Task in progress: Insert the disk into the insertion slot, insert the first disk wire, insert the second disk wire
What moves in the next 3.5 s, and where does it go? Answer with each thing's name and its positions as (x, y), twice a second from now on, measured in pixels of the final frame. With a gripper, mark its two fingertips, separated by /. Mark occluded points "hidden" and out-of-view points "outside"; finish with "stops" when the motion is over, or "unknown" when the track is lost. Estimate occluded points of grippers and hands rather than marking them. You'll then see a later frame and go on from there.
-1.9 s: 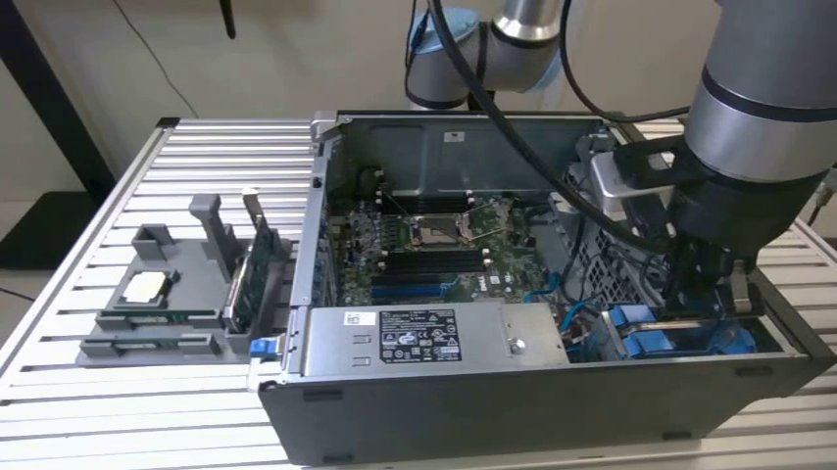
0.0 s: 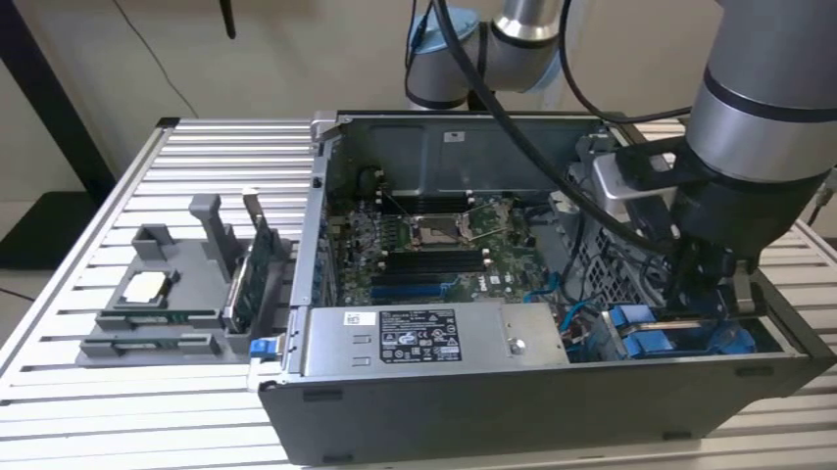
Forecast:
gripper: (677, 297)/(680, 303) (677, 298)/(679, 304) (674, 301)/(677, 307) (673, 302)/(676, 308) (681, 286)/(687, 299) (687, 277)/(694, 290) (690, 273)/(697, 286) (692, 271)/(699, 284)

